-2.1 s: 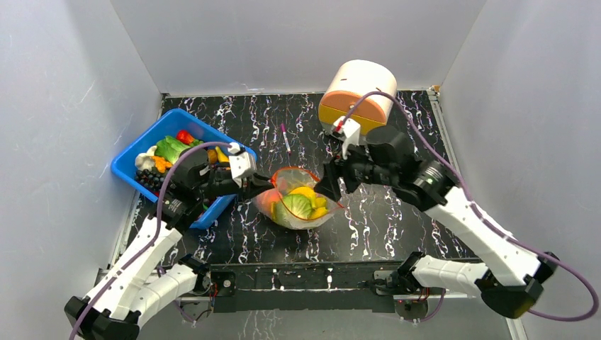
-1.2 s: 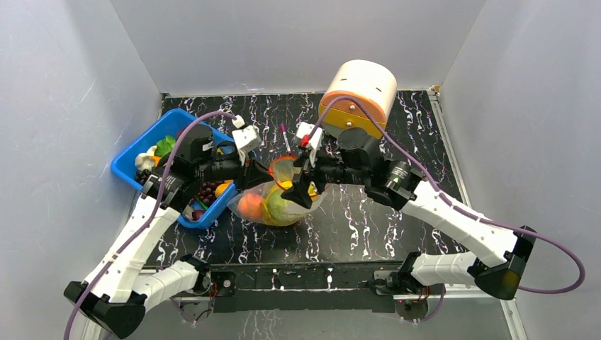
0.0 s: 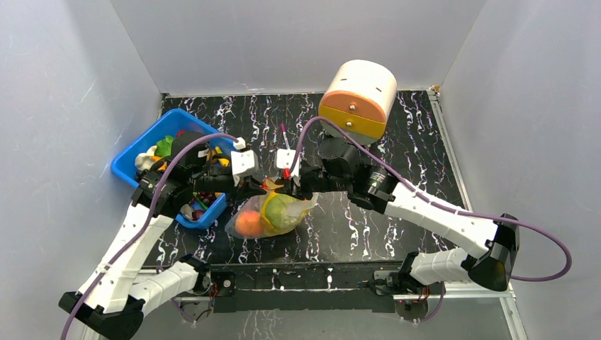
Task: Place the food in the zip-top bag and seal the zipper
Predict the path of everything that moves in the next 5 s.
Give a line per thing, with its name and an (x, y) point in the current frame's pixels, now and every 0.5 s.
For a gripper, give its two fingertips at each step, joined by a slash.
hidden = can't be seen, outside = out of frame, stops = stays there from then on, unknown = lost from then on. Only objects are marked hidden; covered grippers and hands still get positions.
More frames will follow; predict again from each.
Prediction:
clear zip-top bag with toy food: (272, 210) (268, 206) (286, 210) (290, 211) (292, 212) (297, 216) (301, 220) stops
robot's left gripper: (267, 190)/(267, 191) (261, 173)/(265, 191) (263, 177)/(270, 198) (279, 172)/(284, 190) (286, 184)/(287, 186) (285, 187)/(285, 187) (284, 187)/(284, 187) (283, 185)/(283, 185) (284, 184)/(284, 184) (284, 184)/(284, 184) (287, 185)/(286, 200)
robot's right gripper: (274, 189)/(275, 185) (283, 192)/(283, 192) (295, 193)/(295, 193) (294, 197)/(294, 197) (294, 198)/(294, 198) (296, 200)/(298, 194) (287, 192)/(290, 180) (278, 187)/(281, 179) (283, 181)/(284, 180) (289, 183)/(289, 182) (287, 190)/(287, 189)

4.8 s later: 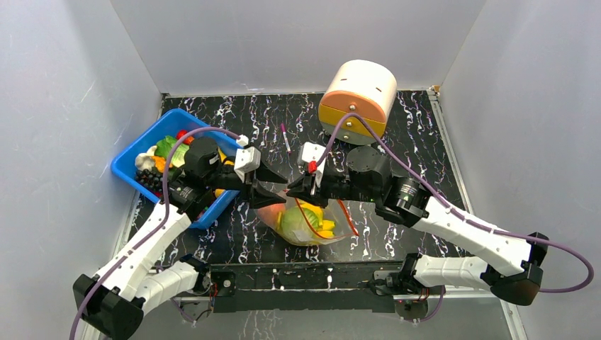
clear zip-top bag with toy food: (304, 217) (302, 218) (302, 217) (301, 217) (299, 215) (306, 214) (311, 213) (319, 218) (308, 224) (300, 228) (300, 226)
robot's left gripper: (288, 184)/(286, 200) (287, 192)/(287, 192) (284, 193)/(284, 193) (284, 190)/(284, 190) (283, 187)/(283, 187) (279, 185)/(279, 185) (276, 186)/(276, 186) (276, 189)/(277, 204) (286, 188)/(284, 211) (286, 199)/(285, 206) (283, 204)/(283, 204)
robot's right gripper: (286, 191)/(286, 190) (284, 190)/(284, 189) (285, 190)/(286, 189) (292, 191)/(292, 190) (301, 193)/(301, 193) (309, 196)/(309, 196) (321, 200)/(321, 199) (328, 204)/(329, 204) (306, 209)/(307, 208) stops

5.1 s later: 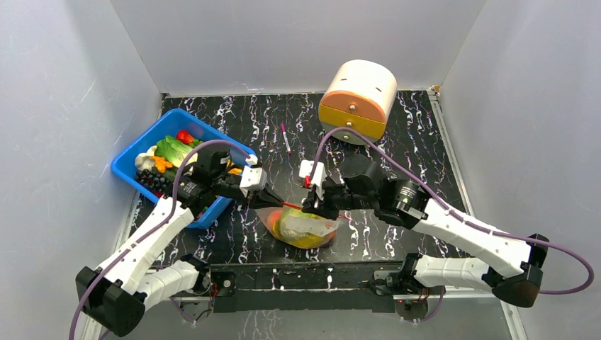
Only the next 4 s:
clear zip-top bag with toy food: (300, 225) (296, 223) (296, 216) (297, 213) (302, 222) (303, 226) (315, 212) (335, 201) (345, 197)
robot's left gripper: (284, 204)/(284, 204) (280, 198)/(280, 198) (276, 189)/(276, 189) (277, 187)/(277, 187) (258, 160)/(270, 186) (231, 151)/(255, 175) (228, 153)/(253, 175) (228, 156)/(253, 175) (223, 161)/(250, 173)
robot's right gripper: (301, 209)/(302, 208) (315, 205)/(315, 204) (336, 201)/(336, 200) (338, 199)/(339, 198) (334, 211)/(335, 211) (315, 193)/(315, 192) (361, 171)/(362, 171) (392, 168)/(393, 168) (377, 154)/(406, 156)

